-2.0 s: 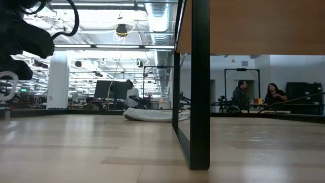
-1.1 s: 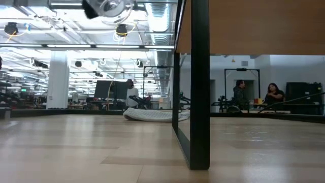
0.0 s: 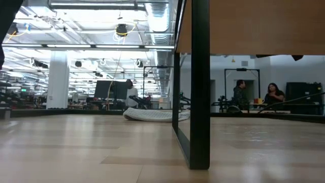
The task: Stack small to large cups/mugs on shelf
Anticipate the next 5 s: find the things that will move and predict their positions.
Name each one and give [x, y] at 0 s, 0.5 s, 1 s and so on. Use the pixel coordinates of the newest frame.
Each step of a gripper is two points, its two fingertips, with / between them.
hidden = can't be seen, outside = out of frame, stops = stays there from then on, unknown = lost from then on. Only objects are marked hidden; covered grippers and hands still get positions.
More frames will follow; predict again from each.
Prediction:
robot's left gripper: outside outside outside outside [206, 2]/[206, 2] [205, 6]/[205, 6] outside outside outside [214, 2]/outside outside

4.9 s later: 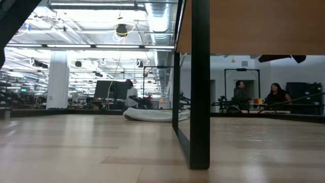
robot's left gripper: outside outside outside outside outside outside outside outside [104, 17]/[105, 14] [97, 24]/[97, 24] [96, 36]/[96, 36]
robot's right gripper: [258, 64]/[259, 65] [258, 64]/[259, 65] [258, 64]/[259, 65] [258, 64]/[259, 65] [258, 64]/[259, 64] [258, 64]/[259, 64] [258, 63]/[258, 64] [256, 62]/[257, 62] [253, 56]/[253, 56] [253, 56]/[253, 56] [245, 61]/[245, 61]

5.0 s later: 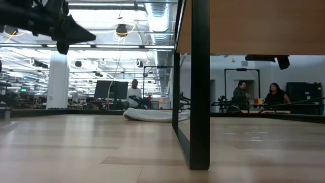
robot's left gripper: [96, 36]/[96, 36] [92, 47]/[92, 47] [91, 56]/[91, 56] [91, 57]/[91, 57] [91, 60]/[91, 60] stops
robot's right gripper: [245, 61]/[245, 61] [244, 68]/[244, 68] [245, 71]/[245, 71] [245, 70]/[245, 70] [244, 72]/[244, 72] [244, 76]/[245, 77] stops

